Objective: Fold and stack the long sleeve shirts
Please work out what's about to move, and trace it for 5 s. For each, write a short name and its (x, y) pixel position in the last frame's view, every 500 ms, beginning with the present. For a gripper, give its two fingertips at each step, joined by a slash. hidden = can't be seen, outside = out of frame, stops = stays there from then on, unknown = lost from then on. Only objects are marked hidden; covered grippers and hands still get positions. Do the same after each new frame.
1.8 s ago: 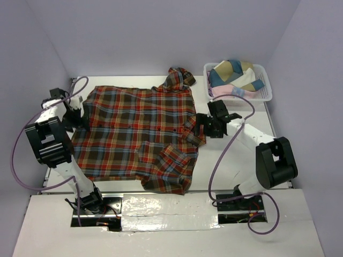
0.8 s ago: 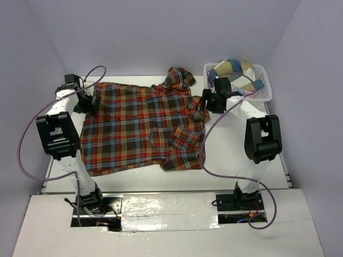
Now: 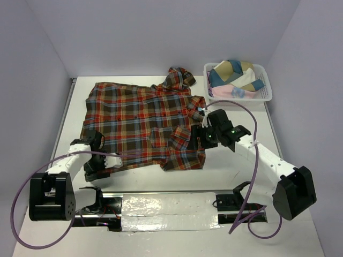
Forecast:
plaid long sleeve shirt: (144, 126) (144, 126) (145, 124) (145, 125) (148, 127) (151, 125) (150, 125) stops
robot's left gripper: (89, 164)/(91, 180) (87, 167)/(87, 167) (92, 153)/(92, 153) (82, 154)/(82, 154) (85, 154)/(85, 154) (85, 147)/(85, 147) (82, 155)/(82, 155) (77, 153)/(85, 157) (69, 142)/(82, 146) (78, 164)/(91, 166) (89, 164)/(89, 164)
robot's right gripper: (188, 147)/(200, 146) (187, 159)/(200, 158) (193, 152)/(193, 152) (197, 146)/(197, 146) (196, 136)/(196, 136) (189, 112)/(189, 112) (183, 105)/(183, 105) (180, 103)/(182, 102) (183, 101)/(196, 99) (198, 140)/(212, 145) (203, 150)/(203, 150)

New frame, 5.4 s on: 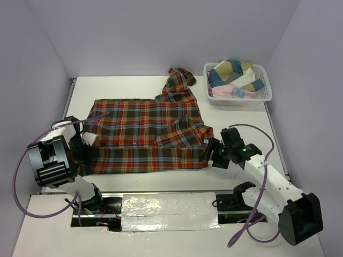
robot's left gripper: (74, 167)/(85, 171) (66, 128)/(82, 134) (77, 138)/(92, 142) (77, 138)/(92, 142) (78, 136)/(93, 140) (82, 130)/(97, 136) (83, 129)/(97, 135) (84, 128)/(97, 134) (85, 129)/(99, 135) stops
robot's right gripper: (201, 159)/(212, 165) (199, 118)/(202, 118) (191, 120)/(197, 120) (188, 124)/(191, 123) (188, 119)/(188, 119) (169, 118)/(169, 118) (150, 160)/(155, 148) (175, 134)/(184, 131) (193, 146)/(203, 154) (192, 145)/(201, 153) (194, 135)/(204, 142)

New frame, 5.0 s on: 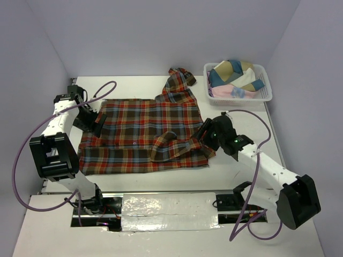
robot's left gripper: (86, 130)/(99, 136) (86, 131)/(99, 137) (85, 132)/(99, 138) (85, 132)/(99, 138) (86, 130)/(99, 136) (89, 117)/(102, 123) (91, 118)/(104, 124) (93, 118)/(105, 124) (111, 110)/(117, 121) (148, 136)/(143, 149) (160, 145)/(153, 157)
robot's right gripper: (194, 135)/(204, 142) (191, 142)/(201, 149) (196, 143)/(199, 145) (198, 138)/(198, 138) (188, 96)/(188, 96) (175, 71)/(175, 71) (167, 74)/(167, 74) (164, 121)/(164, 121) (168, 148)/(168, 148) (173, 152)/(173, 152) (173, 152)/(173, 152)

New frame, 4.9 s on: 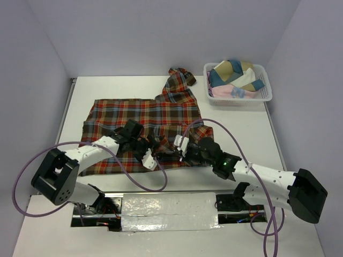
robot's left gripper: (160, 145)/(152, 157) (164, 152)/(164, 152) (168, 133)/(168, 133) (161, 100)/(161, 100) (157, 89)/(157, 89) (155, 96)/(155, 96) (164, 127)/(164, 127) (164, 149)/(164, 149) (164, 153)/(164, 153) (167, 153)/(167, 153) (171, 158)/(171, 158)
robot's right gripper: (173, 152)/(173, 152) (175, 154)/(175, 154) (179, 132)/(179, 132) (174, 89)/(174, 89) (168, 77)/(168, 77) (164, 84)/(164, 84) (179, 119)/(179, 119) (182, 140)/(182, 140) (184, 148)/(184, 148) (188, 153)/(188, 153) (193, 155)/(193, 155)

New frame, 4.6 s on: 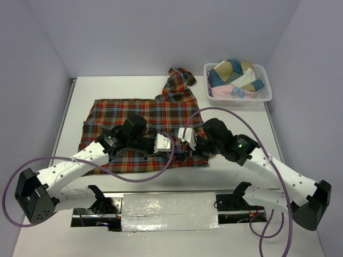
plaid long sleeve shirt: (149, 134) (149, 134) (149, 134) (149, 134) (149, 134) (149, 134) (149, 134) (149, 134) (152, 139) (156, 146) (156, 146)
robot's left gripper: (167, 154)/(167, 154) (171, 158)/(171, 158) (164, 147)/(164, 147) (156, 140)/(161, 145) (152, 136)/(159, 142) (145, 131)/(153, 138) (71, 144)/(87, 146) (71, 170)/(87, 172) (83, 174)/(83, 174) (76, 180)/(90, 185) (66, 151)/(82, 156)
robot's right gripper: (189, 153)/(189, 153) (193, 156)/(193, 156) (184, 141)/(184, 141) (184, 139)/(185, 138) (180, 132)/(185, 126) (180, 120)/(187, 116) (205, 158)/(214, 161) (202, 163)/(205, 164) (209, 169)/(209, 169) (208, 176)/(224, 182) (189, 155)/(189, 155)

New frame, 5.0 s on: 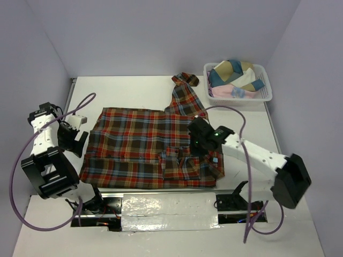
plaid long sleeve shirt: (156, 146) (156, 146) (156, 146) (156, 146) (156, 146) (156, 147) (156, 149) (155, 156) (154, 159) (154, 158) (154, 153)
robot's left gripper: (65, 151)/(81, 156) (71, 137)/(87, 140) (87, 112)/(101, 114) (95, 112)/(108, 113) (99, 112)/(108, 113) (110, 111)/(110, 111) (102, 105)/(102, 105) (97, 134)/(97, 134) (94, 143)/(94, 156) (96, 144)/(96, 157) (98, 144)/(98, 144)
robot's right gripper: (191, 155)/(191, 155) (178, 157)/(178, 157) (161, 112)/(172, 110) (180, 85)/(191, 86) (176, 89)/(186, 91) (177, 97)/(177, 97) (175, 92)/(175, 92) (187, 128)/(187, 128) (183, 140)/(183, 140) stops

